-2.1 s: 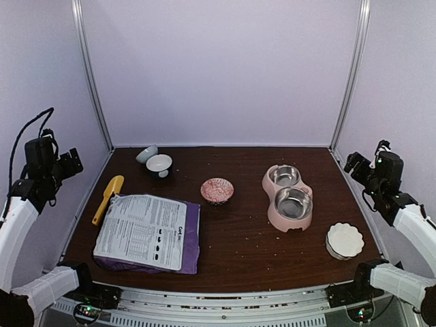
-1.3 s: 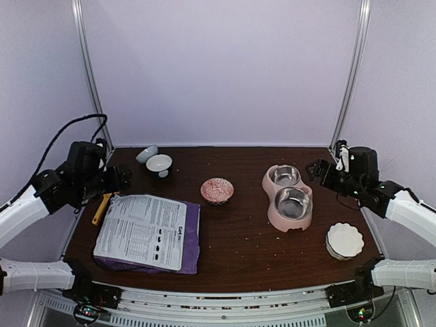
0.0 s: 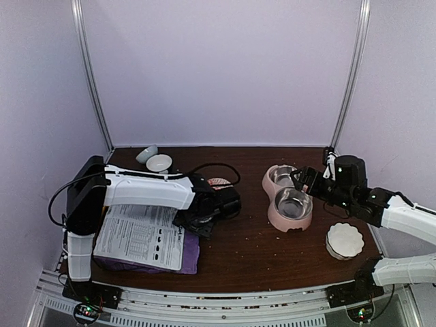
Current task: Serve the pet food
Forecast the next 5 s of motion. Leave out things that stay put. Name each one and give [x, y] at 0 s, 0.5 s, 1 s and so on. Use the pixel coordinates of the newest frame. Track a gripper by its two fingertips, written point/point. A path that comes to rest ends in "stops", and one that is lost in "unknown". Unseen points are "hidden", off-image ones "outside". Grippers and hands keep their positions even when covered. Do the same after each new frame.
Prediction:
purple and white pet food bag: [148, 234] [146, 233] [147, 229] [180, 217] [215, 213] [221, 214] stops
robot's left gripper: [181, 222]/[202, 231] [188, 228]/[192, 230] [192, 212]/[192, 212] [215, 181]/[216, 181] [231, 164]/[232, 164] [216, 154]/[228, 149] [203, 165]/[213, 163] [209, 171]/[218, 169] [218, 170]/[220, 169] [220, 170]/[220, 170] [221, 170]/[221, 170]
robot's right gripper: [291, 174]/[312, 183] [288, 176]/[309, 184] [289, 168]/[310, 176] [282, 160]/[303, 169] [267, 155]/[287, 165] [248, 157]/[269, 166] [245, 141]/[266, 154] [243, 147]/[265, 157] [241, 150]/[263, 159] [228, 157]/[243, 163] [225, 159]/[235, 163]

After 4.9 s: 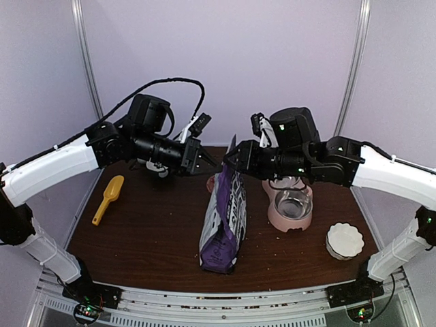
robot's left gripper: [221, 170]/[221, 170] [221, 171]/[221, 171] [222, 172]/[222, 172] [221, 176]/[227, 173] [226, 176]/[229, 174] stops
robot's right gripper: [225, 159]/[236, 163] [233, 161]/[233, 161] [238, 166]/[238, 167] [238, 167]/[240, 168] [238, 165]/[243, 166] [235, 151]/[243, 154] [231, 160]/[235, 162] [231, 163]/[235, 165] [230, 166]/[235, 168] [233, 168]/[233, 168] [238, 167]/[238, 167]

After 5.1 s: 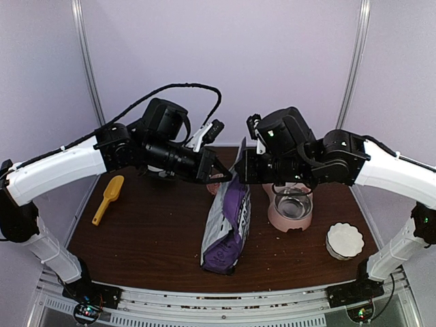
purple and white pet food bag: [227, 215] [227, 213] [226, 210] [226, 211] [225, 212] [226, 212] [226, 209] [223, 202] [221, 205] stops
robot's left gripper: [229, 177]/[229, 177] [227, 177]/[227, 177] [219, 174]/[219, 174] [202, 168]/[206, 168] [216, 150]/[235, 152] [221, 163]/[231, 165] [221, 163]/[221, 163] [193, 160]/[193, 160] [184, 151]/[197, 155] [109, 142]/[136, 142] [92, 183]/[110, 179]
robot's right gripper: [239, 167]/[239, 167] [244, 169]/[244, 169] [250, 169]/[251, 169] [261, 171]/[262, 171] [247, 157]/[270, 159] [239, 168]/[254, 169] [251, 168]/[252, 168] [257, 161]/[258, 161] [239, 159]/[260, 158] [265, 132]/[293, 138] [272, 155]/[296, 163]

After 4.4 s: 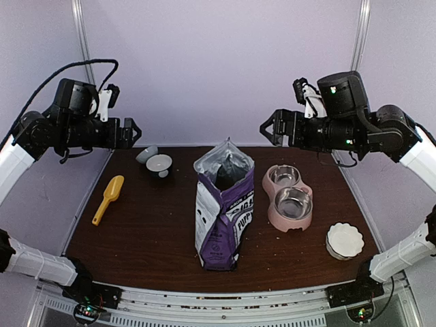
yellow plastic scoop: [109, 197] [109, 197] [109, 197] [111, 196] [115, 196] [122, 187] [133, 171] [166, 130] [170, 124] [172, 120] [196, 108]
robot's left gripper: [115, 133]/[142, 135] [91, 180]/[110, 176] [100, 187]/[112, 185] [107, 191]/[111, 190] [110, 194]/[112, 194] [105, 188]/[105, 188] [125, 168]/[125, 168] [159, 124]/[159, 124] [166, 115]/[166, 114] [165, 113]/[166, 113] [158, 119]/[168, 104]
robot's right gripper: [261, 129]/[290, 134] [271, 157]/[296, 164] [271, 148]/[294, 158] [265, 151]/[287, 160] [266, 154]/[288, 163] [274, 153]/[296, 163] [262, 157]/[283, 162] [213, 139]/[239, 140] [186, 149]/[213, 144] [185, 156]/[196, 153] [194, 149]/[202, 147]

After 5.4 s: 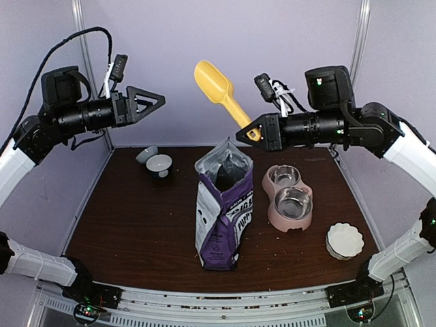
purple and white pet food bag: [223, 206] [223, 206] [223, 206] [223, 206] [223, 206] [223, 206] [223, 206] [223, 206] [223, 206] [218, 205] [213, 205]
yellow plastic scoop: [223, 96] [214, 147] [212, 156] [213, 159] [215, 147] [217, 143] [218, 145] [219, 146] [222, 151] [245, 148] [269, 145]
robot's left gripper: [153, 106]/[164, 101] [170, 126]/[173, 129] [174, 135]/[174, 135] [174, 145]/[174, 145] [175, 134]/[175, 134] [177, 133]/[177, 133] [181, 136]/[181, 136] [182, 137]/[182, 137] [182, 143]/[188, 140] [198, 154]/[213, 154] [197, 161]/[197, 161]
robot's right gripper: [237, 137]/[242, 136] [246, 188]/[247, 186] [250, 196]/[250, 194] [243, 187]/[247, 182] [246, 157]/[253, 164] [243, 146]/[248, 154] [241, 150]/[244, 155] [242, 151]/[244, 154] [244, 153]/[246, 154] [282, 141]/[287, 141] [287, 146]/[292, 146]

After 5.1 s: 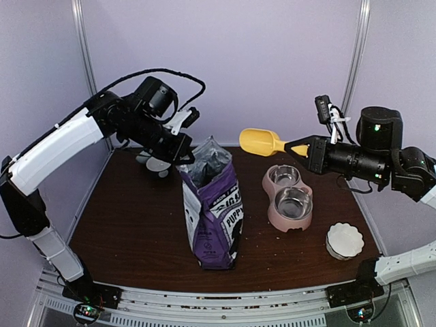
purple and white pet food bag: [213, 205] [169, 204] [170, 208] [178, 209] [197, 218] [208, 223] [210, 224] [213, 224] [214, 224] [207, 227] [204, 229]
yellow plastic scoop: [272, 144] [262, 154] [245, 172] [228, 200] [226, 210] [230, 217] [230, 218] [230, 218] hidden hidden hidden
robot's left gripper: [192, 160]/[192, 161] [149, 156]/[149, 156] [202, 185]/[202, 185] [203, 183]/[203, 183] [231, 188]/[232, 188] [174, 172]/[191, 175] [174, 213]/[189, 214] [185, 216]/[189, 216] [188, 216]/[189, 217] [184, 217]/[184, 217] [181, 219]/[181, 219]
robot's right gripper: [286, 146]/[292, 146] [280, 150]/[285, 150] [258, 180]/[262, 179] [242, 201]/[247, 199] [226, 209]/[232, 207] [240, 215]/[247, 213] [241, 215]/[247, 213] [245, 214]/[251, 212] [247, 214]/[254, 212] [225, 223]/[232, 221] [218, 238]/[224, 235]

